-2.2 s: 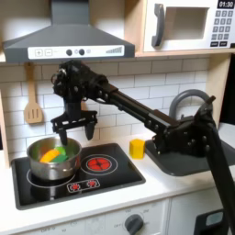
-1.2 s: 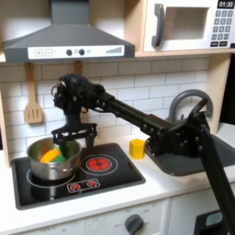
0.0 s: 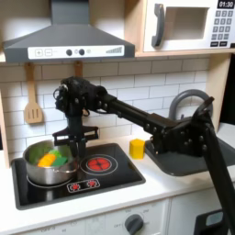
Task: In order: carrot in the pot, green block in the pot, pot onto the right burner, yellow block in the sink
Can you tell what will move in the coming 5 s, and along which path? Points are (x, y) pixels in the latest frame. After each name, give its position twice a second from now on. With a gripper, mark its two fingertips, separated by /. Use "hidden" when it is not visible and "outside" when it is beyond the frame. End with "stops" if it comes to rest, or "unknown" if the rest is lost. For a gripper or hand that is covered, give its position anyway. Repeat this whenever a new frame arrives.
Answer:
steel pot: (51, 163) (59, 161) (67, 159) (75, 157) (83, 155) (90, 154) (95, 155) stops
toy carrot: (48, 159) (57, 157) (65, 155) (72, 153) (78, 151) (84, 151) (91, 152) (93, 152) stops
green block: (59, 163) (68, 161) (76, 159) (84, 157) (92, 155) (98, 154) (102, 156) stops
gripper: (77, 152)/(77, 152) (81, 152)/(81, 152) (93, 150)/(94, 150) (100, 148)/(101, 148) (109, 145)/(109, 145) (115, 146)/(116, 146) (119, 149)/(119, 149) (118, 150)/(120, 150) (112, 141)/(128, 141) (115, 133)/(134, 133) (125, 140)/(144, 141)

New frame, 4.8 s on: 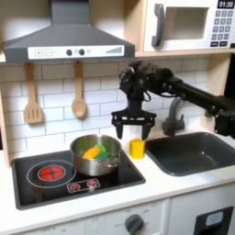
yellow block: (137, 149) (137, 149) (137, 149) (137, 149) (137, 149) (139, 149) (140, 149) (142, 150) (143, 144) (166, 150) (180, 155)
gripper: (122, 136)/(141, 136) (129, 142)/(148, 143) (128, 148)/(147, 149) (130, 148)/(148, 149) (129, 148)/(147, 149) (131, 151)/(148, 151) (131, 152)/(148, 153) (133, 152)/(146, 152) (136, 145)/(149, 145) (159, 151)/(173, 151) (172, 157)/(186, 158)

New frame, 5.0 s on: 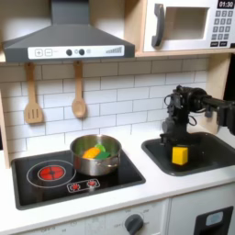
yellow block: (180, 155) (183, 159) (182, 164) (182, 166) stops
gripper: (172, 157)/(186, 158) (175, 161)/(188, 162) (174, 167)/(187, 168) (172, 168)/(189, 170) (171, 150)/(190, 151) (159, 137)/(179, 138) (138, 119)/(159, 119) (143, 110)/(166, 110) (143, 110)/(166, 109) (137, 107)/(160, 107) (121, 94)/(143, 93)

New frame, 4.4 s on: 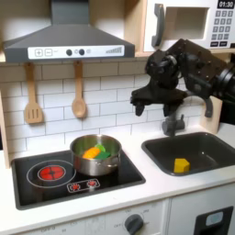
gripper: (139, 110)/(162, 109) (126, 96)/(149, 96) (104, 81)/(126, 80) (92, 67)/(113, 66) (89, 65)/(96, 64) (91, 62)/(91, 62) (90, 57)/(90, 57) (90, 51)/(90, 51) (89, 49)/(89, 49) (89, 49)/(89, 49) (91, 53)/(91, 53)

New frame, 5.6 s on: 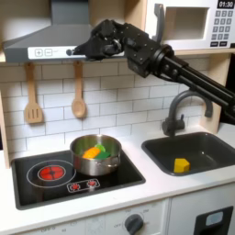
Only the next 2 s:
gripper: (89, 53)/(89, 53) (87, 53)/(87, 53) (86, 52)/(86, 52) (80, 46)/(80, 46) (77, 45)/(77, 45)

